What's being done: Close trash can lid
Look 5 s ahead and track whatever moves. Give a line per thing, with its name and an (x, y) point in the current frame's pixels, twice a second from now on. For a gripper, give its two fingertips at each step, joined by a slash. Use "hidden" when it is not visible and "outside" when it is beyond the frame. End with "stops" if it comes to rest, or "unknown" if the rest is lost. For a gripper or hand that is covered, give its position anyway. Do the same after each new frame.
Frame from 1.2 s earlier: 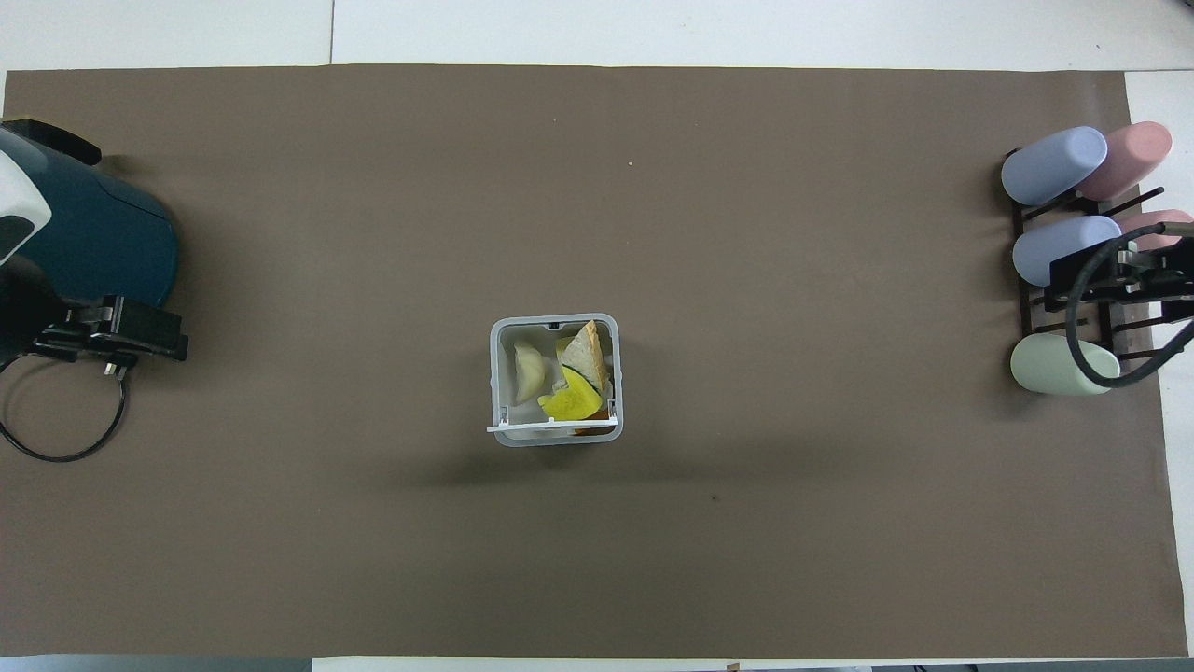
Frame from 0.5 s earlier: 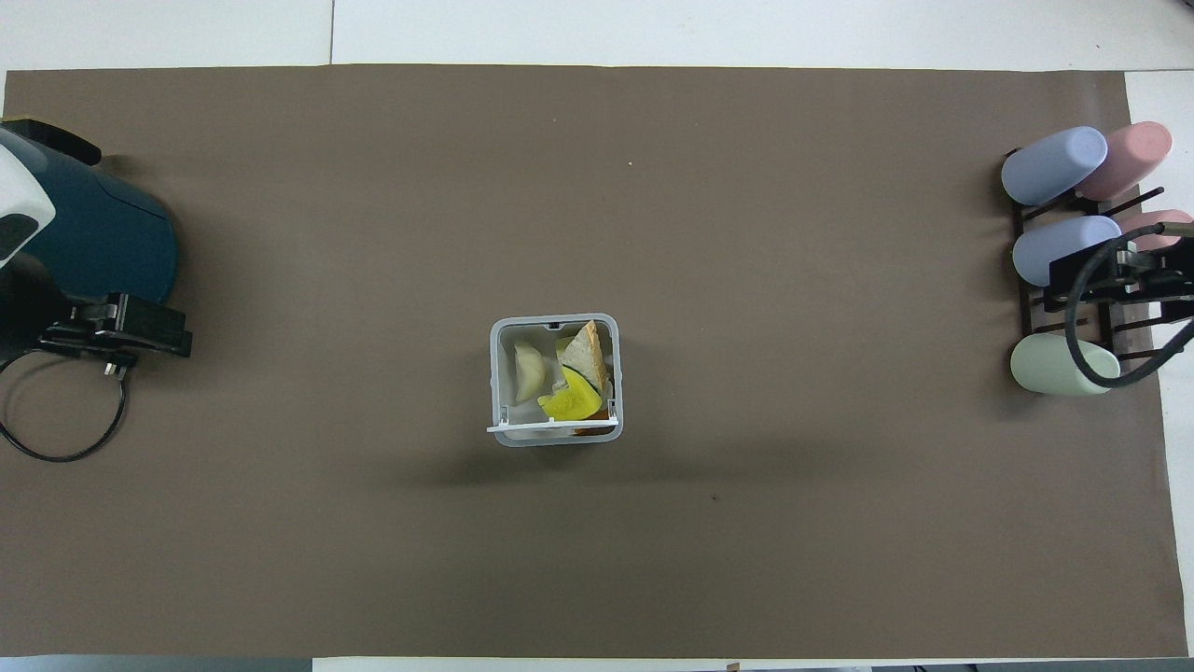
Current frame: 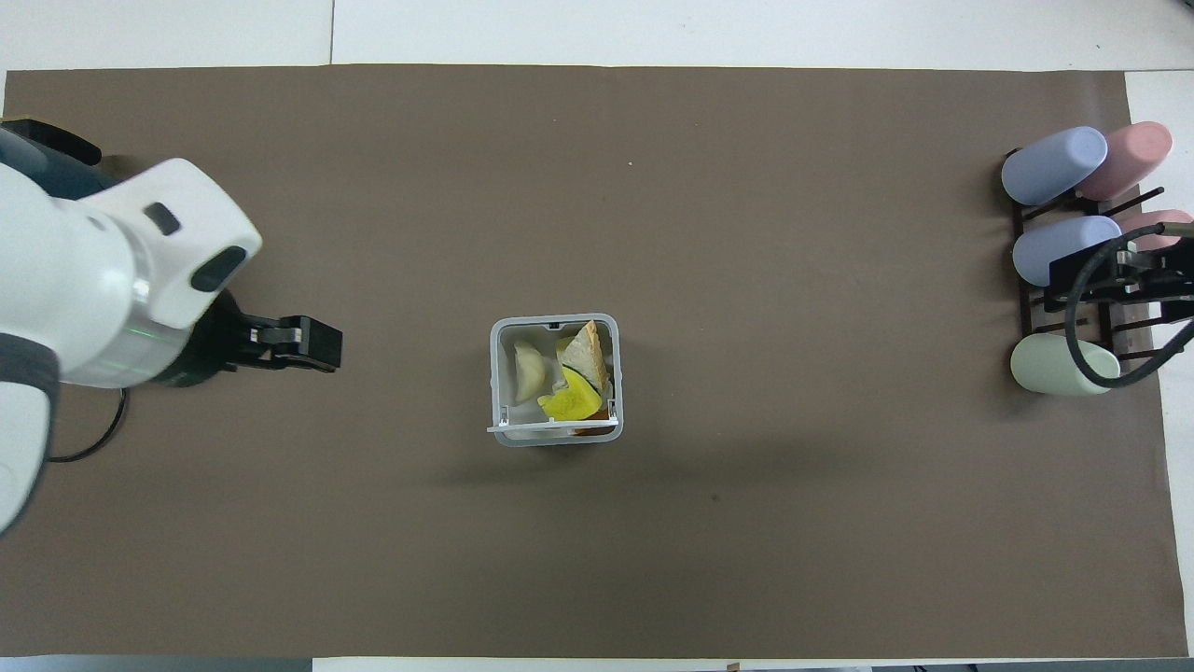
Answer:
white trash can lid: (554, 429) (554, 429) (554, 429) (554, 421) (555, 403) (556, 383) stops
robot's left gripper: (329, 356)/(236, 358) (480, 457)/(475, 456) (530, 446)/(529, 446) (540, 423)/(539, 423) (532, 388)/(531, 388) (544, 362)/(544, 362) (550, 357)/(549, 357) (551, 355)/(550, 355) (551, 355)/(550, 355) (551, 355)/(550, 355) (528, 341)/(527, 341)

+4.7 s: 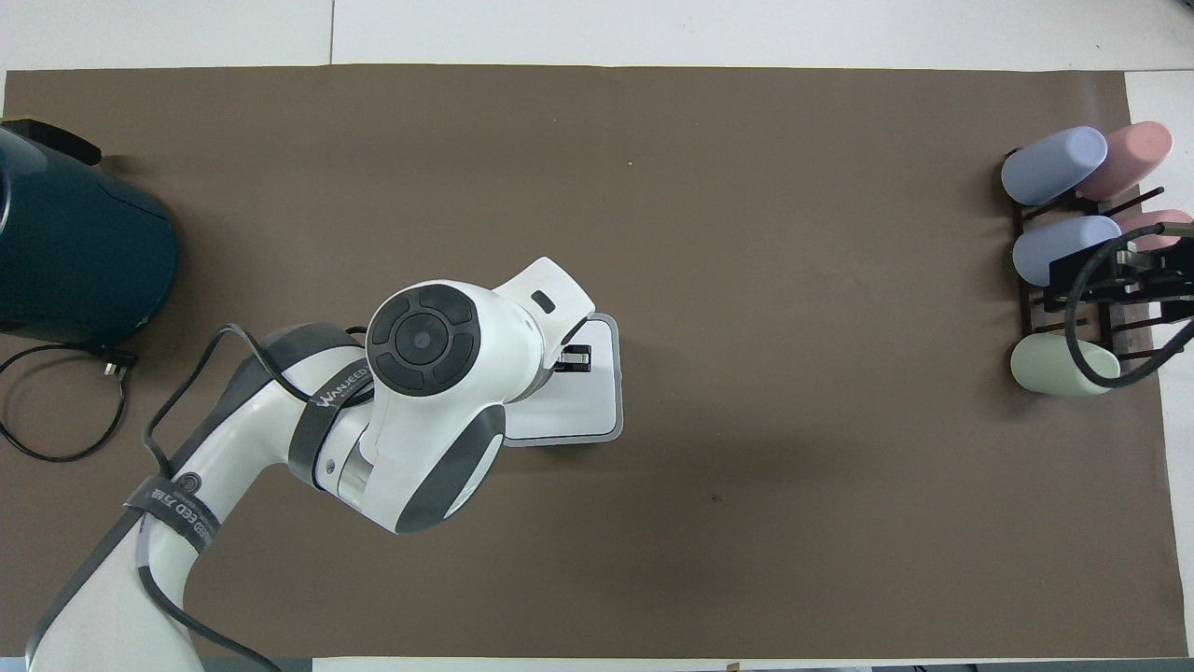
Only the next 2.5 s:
robot's left gripper: (548, 354)/(548, 354) (475, 329)/(475, 329) (213, 328)/(212, 328) (163, 337)/(96, 335) (106, 373)/outside (137, 355)/(35, 358)

